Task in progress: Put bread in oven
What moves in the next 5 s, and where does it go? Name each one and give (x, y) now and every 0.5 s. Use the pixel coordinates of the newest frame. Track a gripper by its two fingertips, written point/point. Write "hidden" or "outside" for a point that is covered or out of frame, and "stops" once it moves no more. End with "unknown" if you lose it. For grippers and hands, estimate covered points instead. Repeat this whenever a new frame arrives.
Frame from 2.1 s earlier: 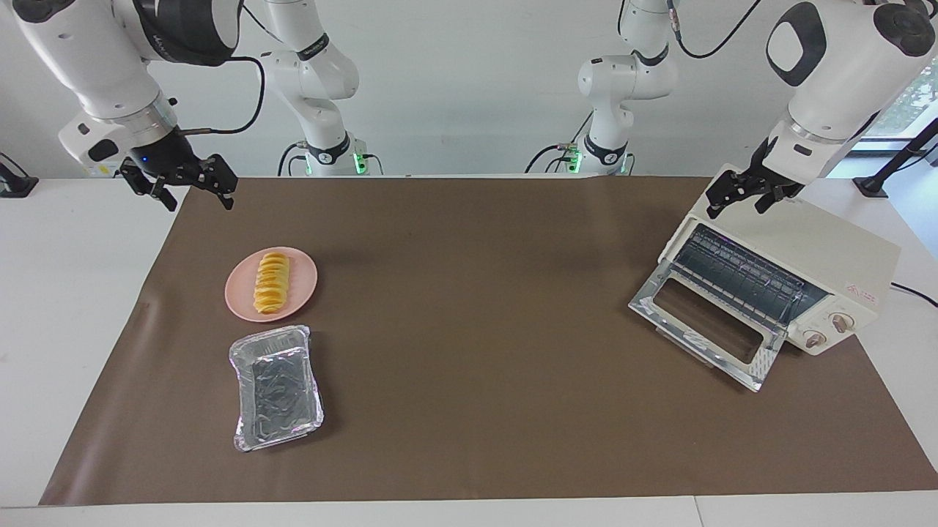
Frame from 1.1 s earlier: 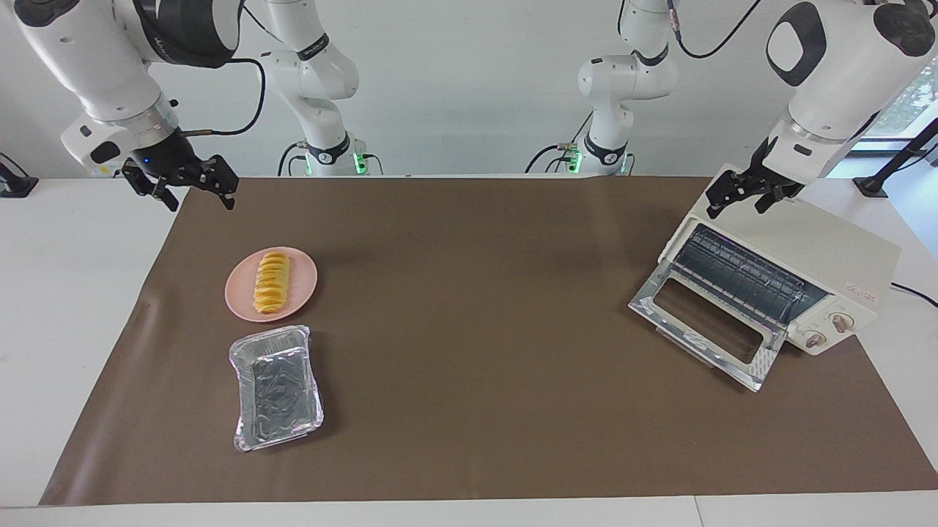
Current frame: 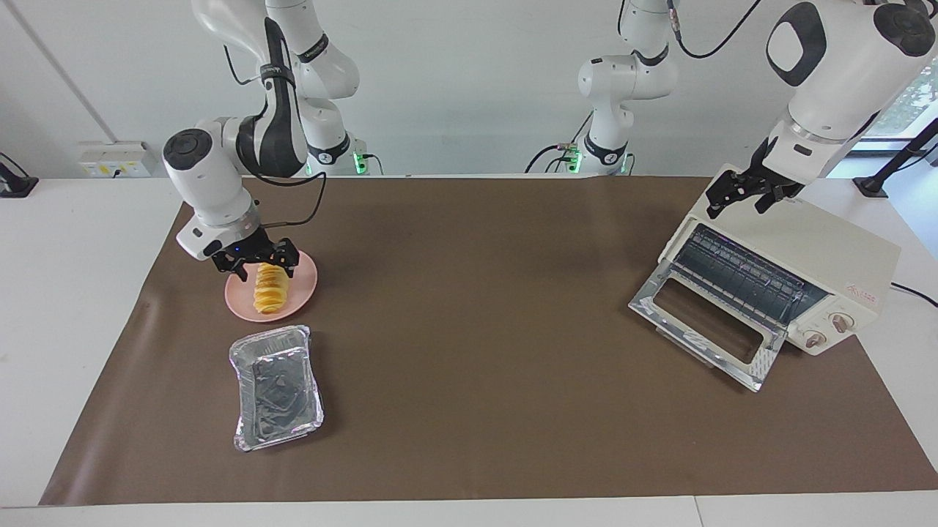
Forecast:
yellow bread loaf: (271, 283) (271, 283) (271, 283) (268, 281) (249, 281) (231, 311) (235, 367) (250, 386) (254, 394) (275, 404) (276, 404)
robot's right gripper: (246, 278)/(289, 275) (259, 283)/(296, 280) (263, 287)/(294, 285) (268, 288)/(276, 287) (241, 274)/(249, 273) (219, 312)/(229, 310) (231, 372)/(241, 369) (242, 389)/(253, 386) (246, 395)/(262, 391) (246, 398)/(290, 388) (233, 389)/(282, 378)

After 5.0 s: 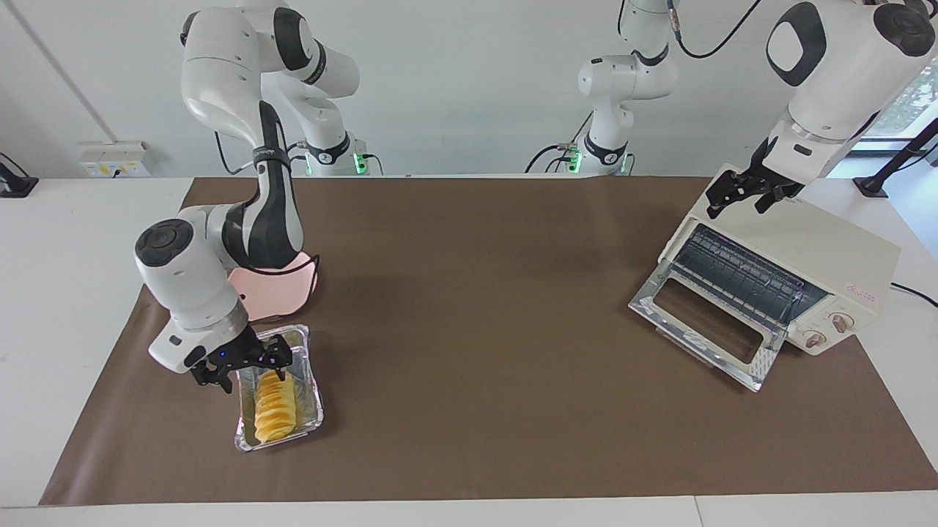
yellow bread loaf: (276, 404) (276, 404) (276, 404) (276, 404) (317, 402) (399, 379) (491, 350) (500, 375) (516, 373) (527, 373) (523, 378)
aluminum foil tray: (276, 386) (276, 386) (276, 386) (276, 386) (319, 384) (403, 361) (497, 331) (506, 358) (522, 357) (533, 356) (528, 362)
robot's right gripper: (231, 389)/(280, 378) (194, 389)/(242, 375) (211, 393)/(254, 380) (232, 390)/(253, 383) (270, 386)/(271, 385) (376, 361)/(377, 361) (466, 327)/(467, 326) (470, 355)/(471, 354) (497, 349)/(498, 349) (496, 353)/(498, 353) (476, 356)/(510, 348)

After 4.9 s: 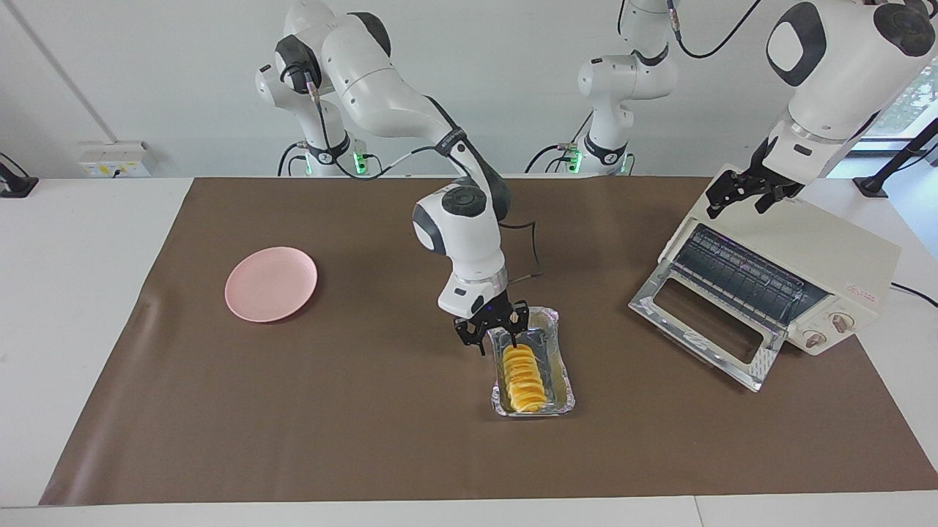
yellow bread loaf: (523, 378) (523, 378) (523, 378) (523, 378) (523, 378) (523, 378) (523, 378) (522, 378) (514, 385) (529, 382) (570, 375)
aluminum foil tray: (528, 362) (528, 362) (528, 362) (528, 362) (528, 362) (528, 362) (528, 362) (527, 362) (519, 369) (535, 367) (573, 359)
robot's left gripper: (715, 215)/(760, 210) (713, 214)/(758, 209) (693, 215)/(740, 212) (636, 263)/(686, 267) (518, 312)/(566, 313) (470, 335)/(514, 336) (464, 345)/(507, 344) (469, 347)/(496, 343) (484, 347)/(486, 347) (498, 346)/(500, 346) (529, 341)/(531, 341)
robot's right gripper: (483, 354)/(511, 347) (407, 356)/(454, 346) (296, 317)/(349, 310) (223, 229)/(279, 229) (183, 221)/(236, 221) stops

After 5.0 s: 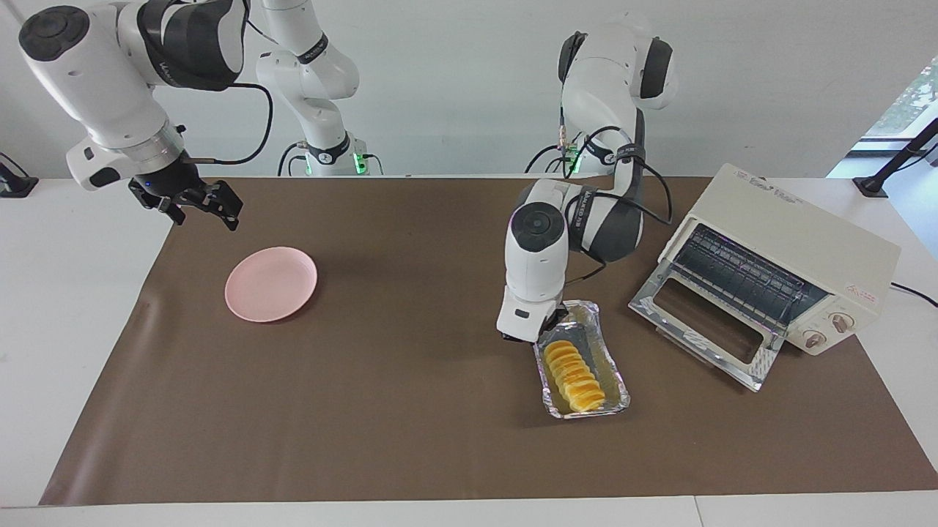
yellow bread loaf: (573, 375) (659, 352) (718, 342) (741, 335) (748, 331) (759, 321) (757, 316) (759, 313) (765, 311) (761, 311) (748, 307)
aluminum foil tray: (576, 359) (658, 336) (717, 331) (732, 322) (735, 317) (744, 305) (744, 301) (748, 299) (756, 296) (750, 297) (738, 292)
robot's left gripper: (534, 342)/(535, 341) (604, 329)/(605, 328) (656, 326)/(657, 324) (680, 327)/(681, 325) (688, 323)/(689, 322) (704, 316)/(704, 315) (703, 308)/(703, 307) (708, 303)/(709, 302) (712, 296)/(713, 295) (705, 300)/(705, 299) (695, 298)/(696, 297)

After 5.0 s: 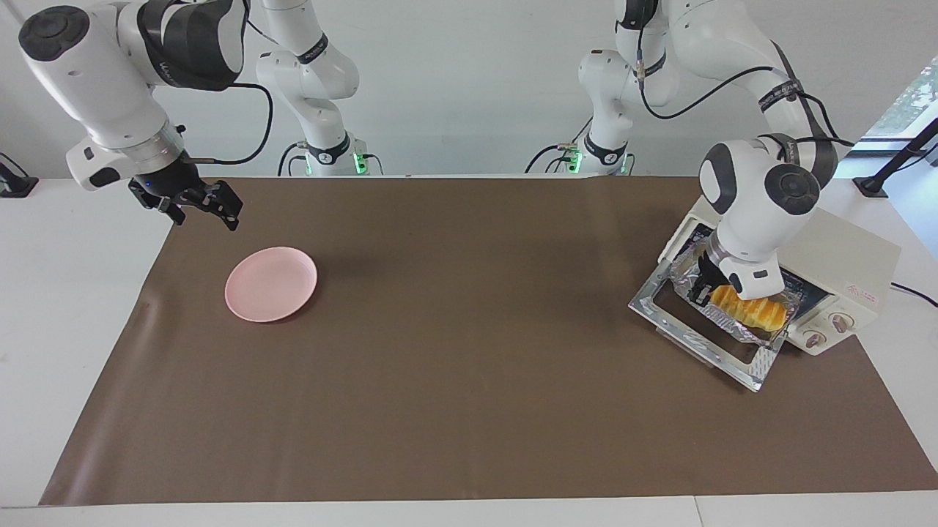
yellow bread loaf: (747, 307) (762, 294) stops
aluminum foil tray: (737, 293) (747, 283) stops
robot's left gripper: (694, 298)/(695, 297) (709, 286)/(710, 285) (710, 286)/(710, 284) (717, 285)/(718, 284) (717, 285)/(718, 284) (726, 295)/(732, 280) (723, 305)/(738, 271) (731, 304)/(746, 269) (716, 301)/(736, 267) (708, 250)/(747, 232) (688, 194)/(734, 191)

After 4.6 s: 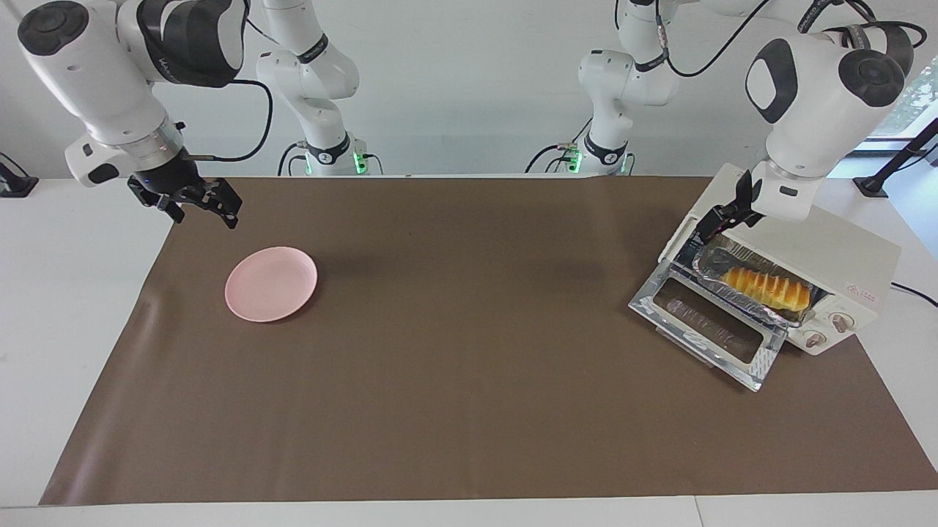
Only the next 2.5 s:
robot's left gripper: (706, 239)/(747, 224) (686, 188)/(733, 187) (676, 194)/(723, 195) stops

